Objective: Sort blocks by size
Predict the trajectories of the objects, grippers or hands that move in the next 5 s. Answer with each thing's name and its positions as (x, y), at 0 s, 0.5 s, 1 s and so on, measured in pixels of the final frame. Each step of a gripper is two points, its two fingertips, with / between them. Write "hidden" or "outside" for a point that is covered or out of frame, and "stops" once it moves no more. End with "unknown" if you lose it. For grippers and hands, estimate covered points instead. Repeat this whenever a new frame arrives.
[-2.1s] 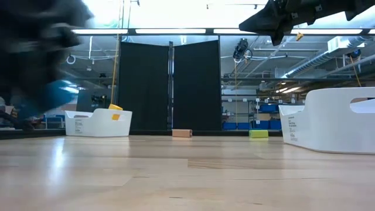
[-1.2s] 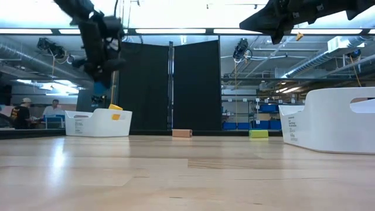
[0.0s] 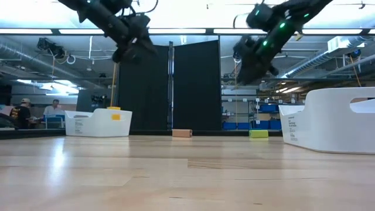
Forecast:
small blue block: hidden hidden hidden hidden (241, 94) (281, 46) (341, 64) hidden hidden hidden hidden
long orange block: (182, 133) (182, 133) (182, 133) (182, 133) (182, 133) (182, 133) (182, 133) (182, 133) (182, 133) (179, 133) (167, 109)
robot's left gripper: (147, 66)/(158, 56) (153, 61)/(161, 50) (153, 60)/(162, 48) (154, 60)/(162, 49) (161, 75)/(170, 65) (180, 103)/(186, 102) (182, 110)/(184, 113) (183, 113)/(182, 117) (182, 124)/(179, 129) (178, 137)/(175, 140) (180, 134)/(179, 135)
robot's right gripper: (238, 82)/(243, 84) (243, 118)/(254, 118) (250, 135)/(260, 134) (250, 136)/(255, 136) (235, 99)/(240, 100) (275, 47)/(276, 52) (337, 57)/(331, 67) (336, 66)/(324, 80) (333, 55)/(322, 73) (327, 53)/(316, 70) (322, 53)/(313, 69)

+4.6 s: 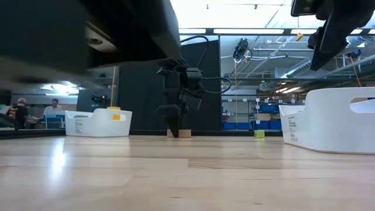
long orange block: (179, 133) (164, 103) (149, 73) (104, 89) hidden hidden hidden hidden hidden hidden hidden
long lime green block: (259, 134) (259, 134) (259, 134) (259, 134) (259, 134) (259, 134) (259, 134) (258, 134) (235, 125) (190, 105) (157, 93)
robot's left gripper: (177, 138)/(175, 140) (184, 122)/(184, 122) (162, 73)/(163, 72) (104, 92)/(106, 91) (92, 103)/(101, 104) (113, 90)/(124, 87) (123, 83)/(133, 79) (128, 81)/(137, 77) (131, 73)/(140, 68) (124, 47)/(133, 39) (125, 42)/(133, 32)
robot's right gripper: (325, 53)/(315, 70) (320, 51)/(310, 67) (291, 48)/(287, 62) (250, 62)/(254, 68) (246, 99)/(256, 102) (242, 113)/(258, 115) (249, 131)/(267, 130) (254, 139)/(266, 138) (248, 137)/(252, 137) (177, 87)/(180, 90) (136, 67)/(139, 69)

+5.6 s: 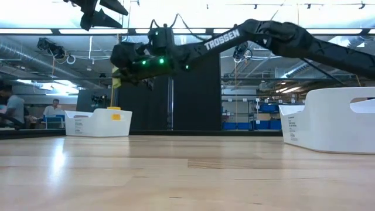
long lime green block: (117, 79) (125, 80) (115, 104) hidden hidden hidden hidden hidden hidden hidden hidden
robot's left gripper: (122, 27)/(128, 15) (123, 23)/(129, 11) (124, 22)/(130, 9) (124, 23)/(129, 10) (128, 27)/(132, 13) (143, 40)/(143, 25) (189, 51)/(188, 31) (269, 56)/(290, 32) outside outside outside
robot's right gripper: (114, 74)/(116, 76) (123, 75)/(126, 78) (117, 76)/(124, 82) (104, 58)/(110, 64) (111, 68)/(111, 68) (185, 37)/(185, 37) (258, 6)/(258, 7) outside outside outside outside

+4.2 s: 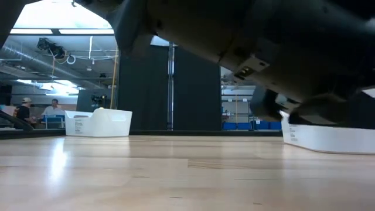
robot's left gripper: outside outside outside outside (362, 152)/outside outside (374, 155)/outside outside outside outside (358, 59)/outside

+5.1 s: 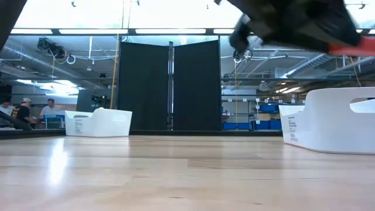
long red block: (355, 46) (268, 59) (182, 72) (112, 83) hidden hidden hidden hidden hidden hidden hidden
robot's left gripper: (338, 48)/(359, 42) (230, 44)/(238, 42) (135, 63)/(141, 61) (100, 86)/(106, 85) (90, 101)/(97, 101) (86, 103)/(97, 102) (132, 75)/(141, 68) (138, 68)/(146, 59) (140, 61)/(148, 52) (146, 66)/(155, 56) (150, 68)/(159, 58)
robot's right gripper: outside outside outside outside outside outside outside/(371, 26) outside outside outside outside

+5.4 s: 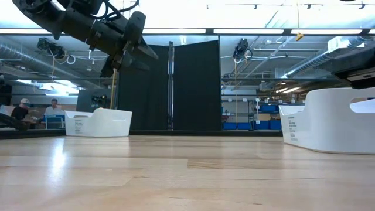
robot's left gripper: (150, 68)/(159, 58) (152, 64)/(160, 54) (153, 64)/(161, 53) (153, 64)/(161, 53) (156, 46)/(162, 35) (138, 24)/(138, 24) (117, 51)/(117, 51) (107, 54)/(107, 54) (105, 47)/(105, 47) (99, 80)/(99, 80) (99, 83)/(99, 82)
robot's right gripper: outside outside (323, 53)/(309, 52) (346, 100)/(327, 96) (304, 41)/(290, 50) (297, 26)/(296, 27) (324, 11)/(324, 11) (316, 38)/(316, 38) (323, 41)/(323, 41) (324, 46)/(319, 48) (324, 46)/(319, 48)

